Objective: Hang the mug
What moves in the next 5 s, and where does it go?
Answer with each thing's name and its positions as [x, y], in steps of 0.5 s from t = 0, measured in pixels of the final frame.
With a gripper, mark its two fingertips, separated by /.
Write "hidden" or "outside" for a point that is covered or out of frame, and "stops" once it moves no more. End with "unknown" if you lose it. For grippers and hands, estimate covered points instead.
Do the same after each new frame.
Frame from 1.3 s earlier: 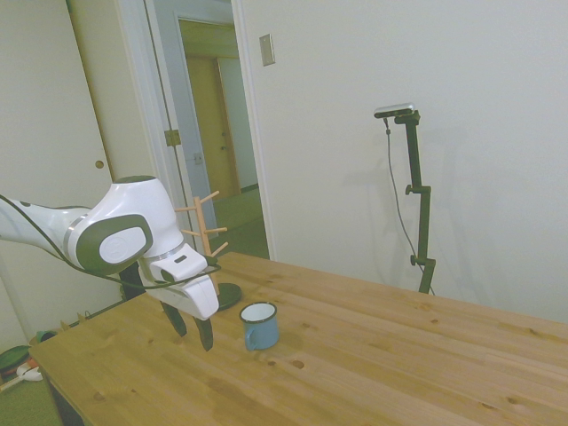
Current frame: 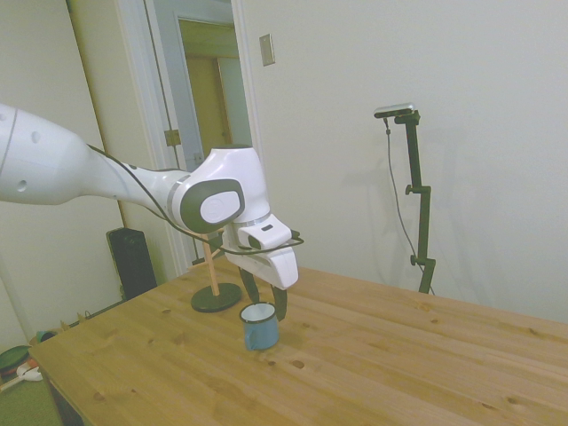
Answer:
blue mug: [260, 327] [260, 327] [260, 327] [260, 327] [260, 327] [260, 327] [262, 326] [266, 319] [262, 280] [259, 233] [256, 226]
robot gripper: [257, 305]/[280, 320] [256, 308]/[280, 323] [262, 314]/[285, 328] [260, 322]/[284, 336] [262, 325]/[286, 339] [266, 326]/[284, 338] [272, 333]/[280, 340] [275, 325]/[279, 328] [271, 285]/[274, 288] [268, 235]/[272, 238] [265, 226]/[269, 229]

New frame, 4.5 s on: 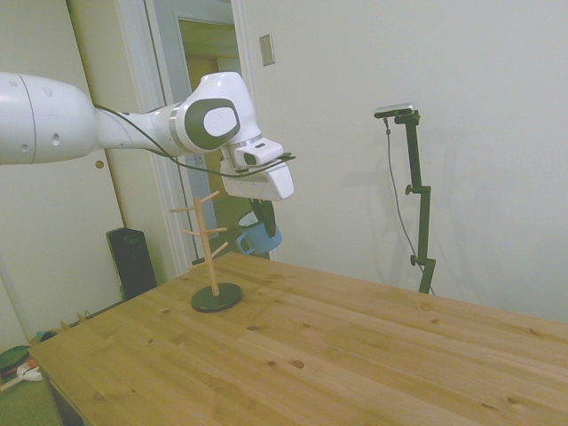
blue mug: [259, 233] [256, 226] [253, 218] [249, 214] [243, 216] [243, 218] [244, 219] [241, 219] [233, 220] [225, 231] [218, 242]
robot gripper: [268, 235]/[272, 238] [265, 226]/[269, 229] [263, 217]/[266, 219] [258, 213]/[262, 215] [252, 216]/[255, 218] [251, 217]/[254, 220] [251, 218]/[255, 221] [248, 218]/[252, 220] [240, 219]/[244, 221] stops

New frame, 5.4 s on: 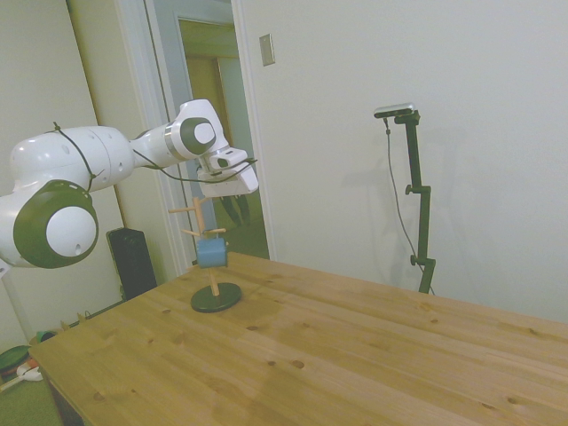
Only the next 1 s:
blue mug: [211, 251] [218, 249] [223, 248]
robot gripper: [239, 224]/[248, 225] [244, 225]/[261, 230] [248, 225]/[270, 233]

